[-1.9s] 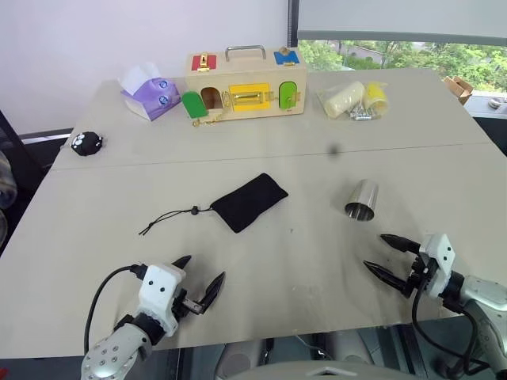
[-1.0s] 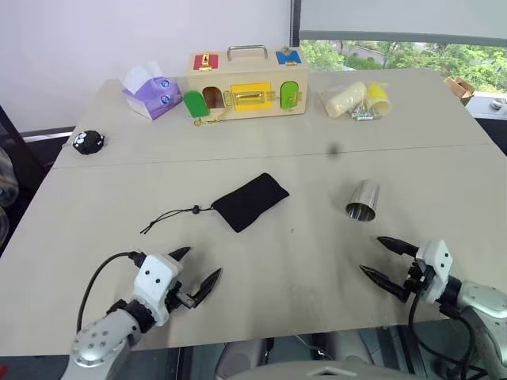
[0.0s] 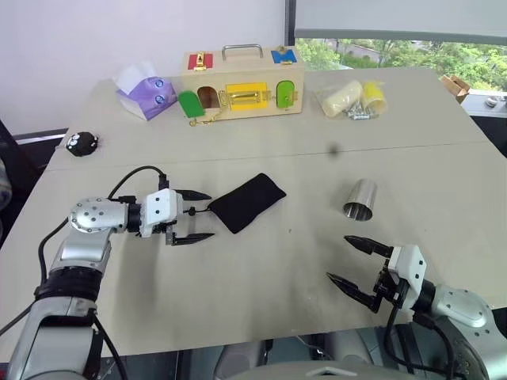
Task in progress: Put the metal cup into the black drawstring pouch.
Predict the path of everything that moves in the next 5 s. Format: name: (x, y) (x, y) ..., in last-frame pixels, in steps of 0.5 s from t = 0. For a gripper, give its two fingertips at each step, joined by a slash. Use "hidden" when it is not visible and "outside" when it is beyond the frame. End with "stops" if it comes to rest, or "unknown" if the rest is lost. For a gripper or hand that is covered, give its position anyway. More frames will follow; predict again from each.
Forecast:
black drawstring pouch: (248, 202) (249, 198) (253, 188) (269, 164) (278, 155) (294, 151) (293, 145) (289, 143) (287, 141) (293, 140) (290, 133)
metal cup: (361, 199) (361, 199) (361, 199) (357, 196) (339, 178) (314, 169) (305, 168) (306, 153) (300, 147) (305, 145) hidden
left gripper: (212, 198)/(215, 234) (228, 188)/(226, 213) (233, 188)/(233, 194) (253, 161)/(252, 166) (267, 152)/(267, 157) (282, 149)/(282, 154) (289, 149)/(289, 154) (293, 162)/(293, 166) (296, 162)/(296, 166) (297, 160)/(297, 164) (303, 158)/(303, 162)
right gripper: (344, 237)/(326, 272) (345, 235)/(325, 272) (370, 229)/(344, 254) (378, 209)/(348, 220) (356, 184)/(344, 193) (333, 171)/(327, 179) (323, 170)/(318, 177) (319, 154)/(314, 160) (312, 148)/(307, 154) (315, 144)/(310, 150) (308, 138)/(303, 144)

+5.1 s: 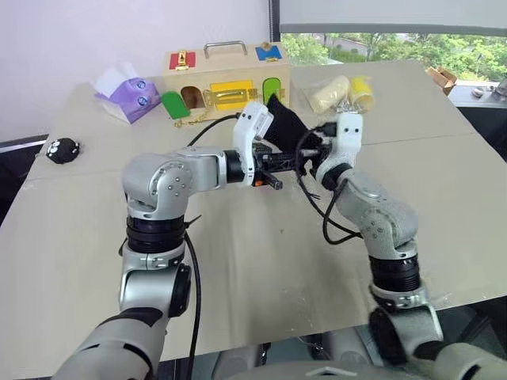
black drawstring pouch: (288, 131) (315, 161) (316, 168) (317, 167) (309, 154) (328, 154) (288, 162) (303, 165) (347, 119) (295, 161) (323, 144)
left gripper: (304, 158)/(304, 161) (303, 161)/(303, 165) (303, 157)/(303, 161) (303, 155)/(303, 159) (306, 146)/(306, 151) (311, 123)/(324, 136) (315, 97)/(334, 110) (318, 115)/(323, 119) (317, 136)/(319, 139) (322, 97)/(334, 109) (325, 106)/(332, 117)
right gripper: (306, 136)/(301, 142) (311, 146)/(304, 154) (332, 193)/(318, 206) (315, 195)/(309, 200) (366, 123)/(362, 127) (347, 55)/(341, 61) (316, 60)/(311, 66) (318, 43)/(314, 51) (360, 0)/(355, 0) (330, 0)/(324, 6) (318, 0)/(312, 2)

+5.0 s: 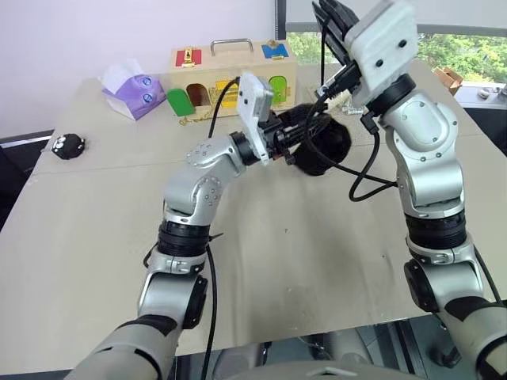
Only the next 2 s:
black drawstring pouch: (323, 144) (314, 161) (298, 169) (299, 185) (284, 203)
left gripper: (325, 106)/(332, 117) (325, 121)/(331, 128) (322, 128)/(326, 135) (307, 156)/(324, 172) (269, 154)/(290, 177)
right gripper: (318, 0)/(312, 2) (310, 0)/(304, 7) (345, 0)/(339, 0) (329, 0)/(322, 6) (328, 121)/(321, 127)

